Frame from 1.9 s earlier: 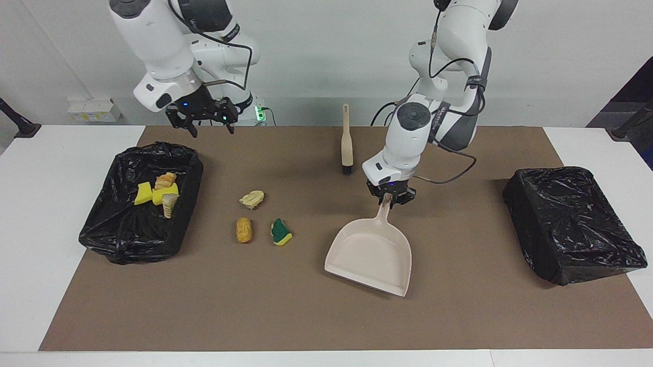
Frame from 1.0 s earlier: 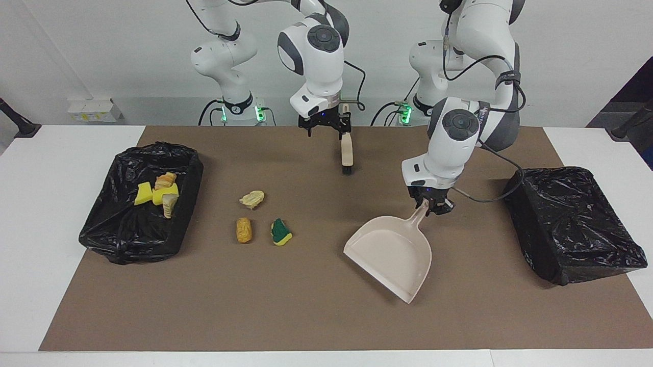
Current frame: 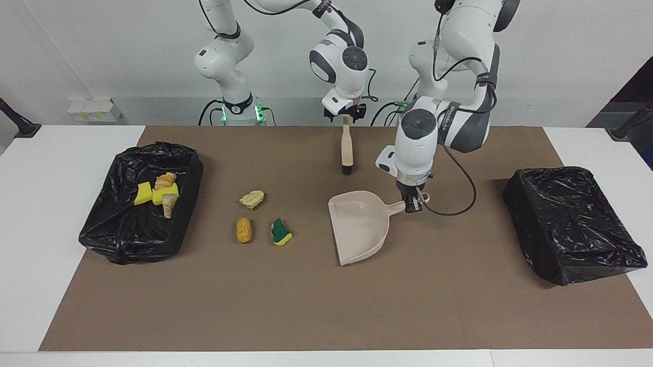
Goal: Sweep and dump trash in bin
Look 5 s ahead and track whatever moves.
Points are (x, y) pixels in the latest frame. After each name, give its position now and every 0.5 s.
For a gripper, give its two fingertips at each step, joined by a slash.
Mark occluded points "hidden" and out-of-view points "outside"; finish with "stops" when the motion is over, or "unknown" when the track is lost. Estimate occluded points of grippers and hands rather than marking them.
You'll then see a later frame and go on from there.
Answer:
beige dustpan: (361, 224) (358, 223) (356, 223) (355, 223) (352, 224) (349, 225) (349, 225) (348, 223) (347, 218) (346, 208) (347, 198)
beige hand brush with black bristles: (347, 143) (347, 143) (338, 148) (297, 168) (269, 186) (242, 204) (268, 209) (302, 204) (309, 196) (280, 186) (258, 179)
pale yellow food scrap: (252, 199) (252, 199) (252, 199) (252, 199) (254, 198) (257, 198) (273, 192) (280, 192) stops
orange-brown nugget: (244, 229) (244, 229) (244, 229) (244, 229) (246, 229) (249, 228) (278, 231) (314, 228) (334, 221) (340, 212) (339, 201)
green and yellow sponge piece: (281, 232) (281, 232) (281, 232) (281, 232) (281, 232) (281, 232) (298, 234) (343, 232) (361, 226) (359, 215) (358, 205)
robot's left gripper: (405, 203)/(409, 211) (403, 203)/(406, 211) (401, 203)/(405, 211) (401, 203)/(404, 211) (398, 203)/(402, 211) (393, 202)/(397, 210) (393, 202)/(397, 210) (393, 201)/(397, 209) (391, 196)/(394, 203) (393, 190)/(395, 198) (389, 181)/(392, 188)
robot's right gripper: (332, 121)/(353, 122) (338, 119)/(349, 119) (344, 121)/(351, 121) (301, 134)/(308, 134) (229, 159)/(237, 160) (234, 171)/(241, 172) (273, 174)/(280, 175) (303, 171)/(310, 171) (321, 164)/(328, 162) (275, 151)/(283, 150) (254, 145)/(261, 146)

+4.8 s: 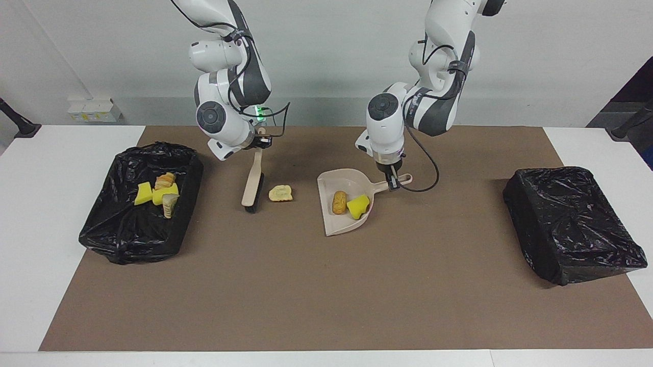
beige dustpan: (347, 199) (346, 195) (346, 195) (347, 196) (352, 197) (385, 199) (450, 192) (524, 180) (580, 192) (601, 201) (611, 193)
beige hand brush with black bristles: (254, 178) (268, 179) (307, 175) (324, 172) (299, 175) (310, 165) (331, 152) (350, 145) (355, 144) stops
pale yellow food scrap: (281, 193) (284, 193) (327, 184) (346, 181) (351, 181) (382, 182) (445, 174) (515, 163) (568, 173) (580, 183) (570, 183)
orange-brown nugget: (340, 202) (339, 199) (339, 199) (343, 199) (347, 200) (380, 202) (448, 194) (524, 182) (579, 192) (586, 203) (566, 203)
green and yellow sponge piece: (358, 206) (357, 203) (357, 203) (358, 204) (363, 206) (398, 209) (467, 203) (544, 190) (601, 200) (612, 211) (595, 218)
robot's left gripper: (390, 182)/(393, 190) (389, 180)/(391, 187) (389, 180)/(392, 187) (390, 182)/(392, 189) (395, 186)/(397, 193) (426, 187)/(429, 195) (504, 178)/(509, 187) (584, 161)/(592, 168) (643, 168)/(652, 176) outside outside
robot's right gripper: (257, 146)/(263, 146) (269, 150)/(276, 150) (304, 149)/(311, 148) (320, 143)/(326, 141) (297, 145)/(303, 144) (304, 134)/(311, 133) (324, 121)/(331, 120) (346, 117)/(352, 117) (348, 118)/(355, 118) (345, 118)/(361, 118) (319, 136)/(346, 136)

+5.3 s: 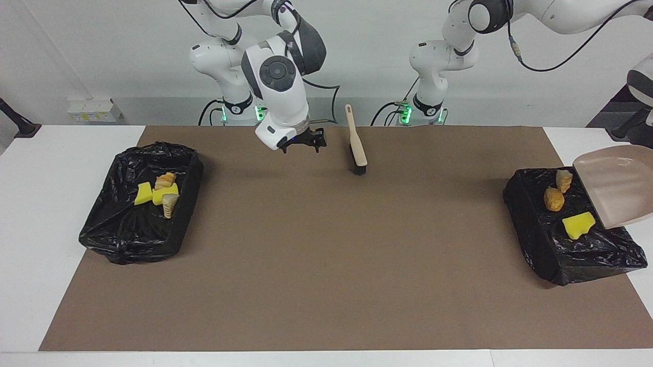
beige dustpan: (620, 182) (612, 181) (549, 199) (473, 218) (409, 234) (373, 241) (357, 236) stops
pale yellow food scrap: (563, 180) (550, 186) hidden (550, 186) stops
robot's left gripper: outside outside (611, 175)/(617, 185) (519, 185)/(526, 193) (427, 186)/(436, 191) (370, 193)/(380, 194) (353, 191)/(362, 192) (356, 187)/(376, 188) (430, 174)/(461, 176) (482, 150)/(517, 155) (498, 127)/(536, 132)
robot's right gripper: (286, 152)/(315, 151) (208, 177)/(240, 177) (141, 176)/(179, 175) (119, 143)/(158, 144) (137, 139)/(174, 140) (149, 137)/(186, 136) (151, 136)/(187, 135) (162, 136)/(198, 134) (160, 136)/(195, 134) (145, 136)/(181, 135) (137, 138)/(174, 138)

